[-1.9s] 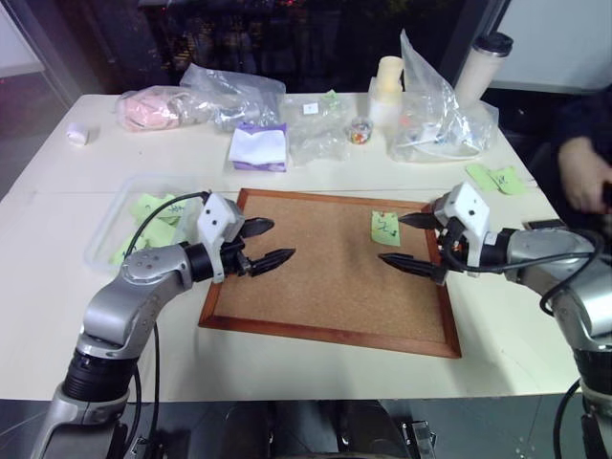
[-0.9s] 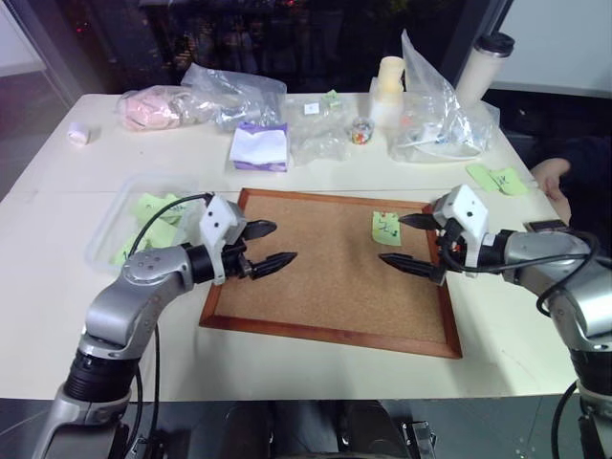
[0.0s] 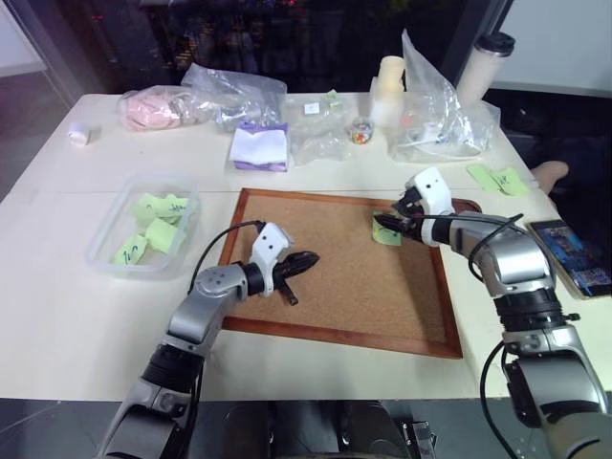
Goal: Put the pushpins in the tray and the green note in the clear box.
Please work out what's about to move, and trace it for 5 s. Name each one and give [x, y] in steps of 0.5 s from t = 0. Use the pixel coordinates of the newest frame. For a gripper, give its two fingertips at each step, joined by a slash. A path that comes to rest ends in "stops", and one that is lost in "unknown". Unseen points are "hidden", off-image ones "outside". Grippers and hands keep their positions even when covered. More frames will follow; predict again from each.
red pushpin: [383, 214] [382, 214] [382, 214] [383, 206] [418, 187] [453, 199] hidden hidden hidden hidden hidden
right gripper: [391, 205]/[373, 216] [384, 210]/[376, 215] [381, 212]/[378, 215] [382, 203]/[380, 206] [417, 183]/[415, 186] [452, 196]/[450, 199] [461, 203]/[453, 210] [463, 203]/[445, 214] [465, 202]/[439, 217] [428, 204]/[399, 225] [397, 223]/[380, 237]

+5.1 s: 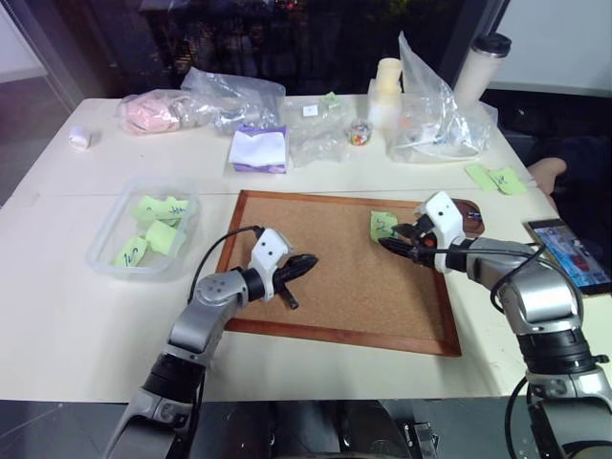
blue-green pushpin: [393, 232] [391, 232] [391, 232] [392, 232] [393, 232] [393, 232] [393, 233] [392, 234] [393, 234] [392, 226] [451, 191]
right gripper: [391, 228]/[378, 240] [389, 229]/[387, 232] [389, 229]/[387, 232] [392, 224]/[390, 227] [397, 211]/[392, 216] [400, 216]/[384, 227] [395, 225]/[382, 237] [390, 231]/[389, 234] [392, 231]/[390, 234] [392, 222]/[390, 225] [451, 187]/[449, 190]

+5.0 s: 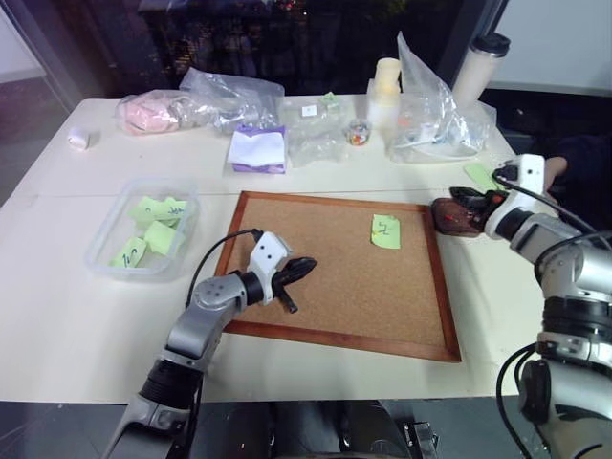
green paper note: [385, 231] [385, 231] [385, 231] [385, 231] [385, 231] [389, 225] [386, 218] [370, 226] [369, 229] [365, 232] [338, 233]
blue-green pushpin: [451, 191] [453, 210] hidden [470, 214] [470, 214] [471, 215] [473, 215] [474, 216] [473, 216] [473, 216] hidden
yellow pushpin: [375, 233] [375, 233] [375, 233] hidden [374, 234] [377, 227] [375, 221] [361, 232] [359, 236] [357, 237] [411, 174]
left gripper: [315, 259]/[318, 262] [315, 259]/[318, 262] [314, 259]/[317, 262] [316, 259]/[318, 262] [315, 259]/[318, 262] [315, 258]/[318, 261] [324, 236]/[327, 239] [341, 184]/[347, 186] [356, 203]/[362, 206] [359, 220]/[361, 223] [334, 223]/[337, 225]
right gripper: [451, 187]/[449, 190] [452, 207]/[450, 209] [463, 196]/[430, 199] [380, 224]/[363, 234] [374, 230]/[369, 234] [377, 224]/[374, 227] [375, 217]/[372, 220] [361, 229]/[358, 232] [359, 233]/[355, 236] [357, 233]/[353, 237] [411, 170]/[408, 173]

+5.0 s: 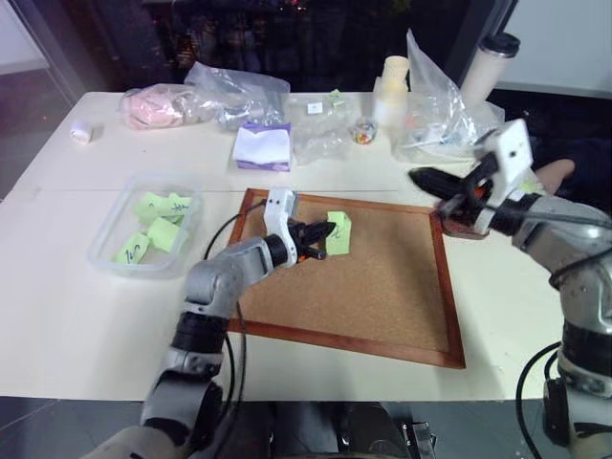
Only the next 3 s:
green paper note: [338, 233] [307, 237] [259, 207] [221, 174] [193, 181] [164, 188] [151, 194]
yellow pushpin: [411, 174] [456, 196] [452, 210] hidden hidden hidden hidden
left gripper: [334, 223]/[337, 225] [303, 225]/[308, 229] [253, 194]/[258, 198] [215, 164]/[219, 166] [188, 168]/[192, 171] [162, 173]/[165, 176] [147, 180]/[150, 183]
right gripper: [411, 170]/[408, 173] [455, 192]/[453, 195] [454, 206]/[447, 210] [455, 204]/[430, 217] [416, 206]/[396, 231] [378, 208]/[362, 245] [361, 208]/[346, 250]

